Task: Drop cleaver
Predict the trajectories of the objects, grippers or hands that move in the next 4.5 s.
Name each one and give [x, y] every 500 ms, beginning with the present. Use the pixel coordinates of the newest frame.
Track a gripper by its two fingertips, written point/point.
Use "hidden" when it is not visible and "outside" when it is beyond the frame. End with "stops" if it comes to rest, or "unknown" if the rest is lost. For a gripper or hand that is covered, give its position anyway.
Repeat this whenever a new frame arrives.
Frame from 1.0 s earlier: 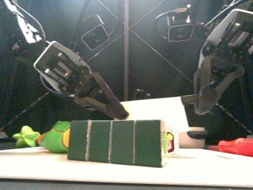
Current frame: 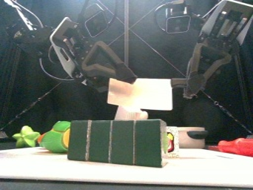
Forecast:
cleaver with black handle: [145, 93] [155, 95] [165, 91] [188, 97] [210, 102] [222, 114] [225, 113] [203, 113] [198, 126] [199, 142]
left gripper: [135, 80]/[130, 84] [128, 64]/[128, 75] [112, 60]/[111, 69] [96, 48]/[96, 56] [80, 47]/[81, 55] [76, 50]/[77, 58] [75, 52]/[76, 59] stops
right gripper: [191, 97]/[186, 96] [197, 95]/[193, 94] [205, 89]/[200, 88] [228, 87]/[224, 86] [248, 89]/[243, 88] [252, 101]/[248, 99] outside [229, 101]/[233, 106] [231, 107]/[239, 114] [232, 114]/[246, 124]

